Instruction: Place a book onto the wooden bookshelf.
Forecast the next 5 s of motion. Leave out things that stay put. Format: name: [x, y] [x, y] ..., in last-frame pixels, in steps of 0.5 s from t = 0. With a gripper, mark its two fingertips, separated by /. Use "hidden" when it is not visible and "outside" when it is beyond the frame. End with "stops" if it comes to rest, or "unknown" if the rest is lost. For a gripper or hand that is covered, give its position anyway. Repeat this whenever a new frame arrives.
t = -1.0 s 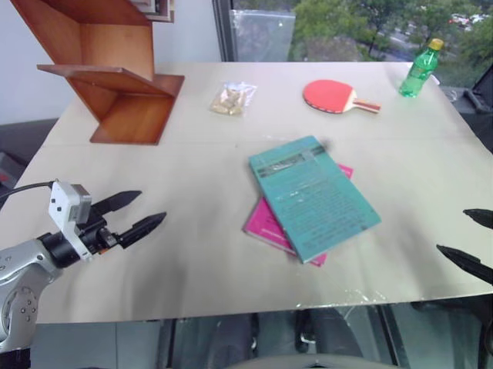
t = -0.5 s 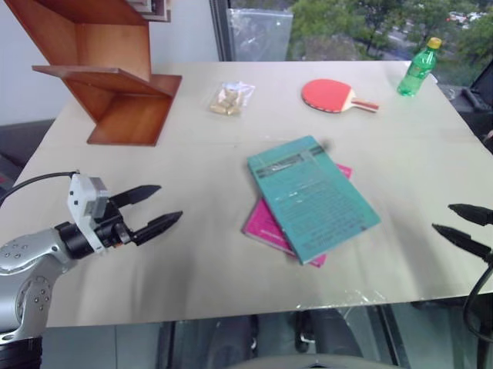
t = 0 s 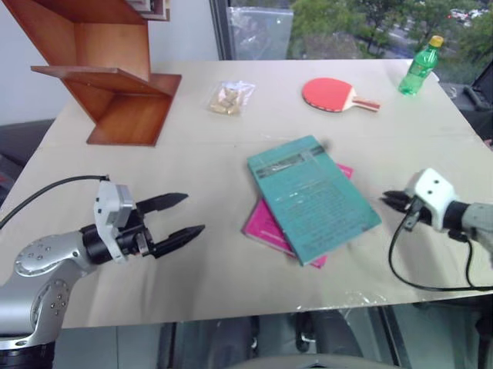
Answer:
teal book: [310, 194] [296, 196] [287, 197] [287, 197] [280, 186] [233, 127] [142, 48] [97, 48] [87, 59] stops
left gripper: [189, 195]/[205, 226] [193, 196]/[211, 221] [203, 201]/[220, 214] [248, 193]/[244, 198] [260, 178]/[253, 186] [212, 124]/[208, 133] [138, 45]/[137, 58] [99, 40]/[101, 58] [74, 40]/[84, 71] [99, 65]/[127, 108] [175, 113]/[207, 146]
right gripper: [383, 193]/[380, 199] [368, 198]/[364, 207] [387, 200]/[371, 230] [363, 191]/[346, 244] [353, 187]/[334, 240] [353, 171]/[334, 222] [337, 143]/[316, 193] [336, 107]/[307, 161] [333, 71]/[295, 127] [324, 72]/[290, 132] [322, 84]/[293, 141]

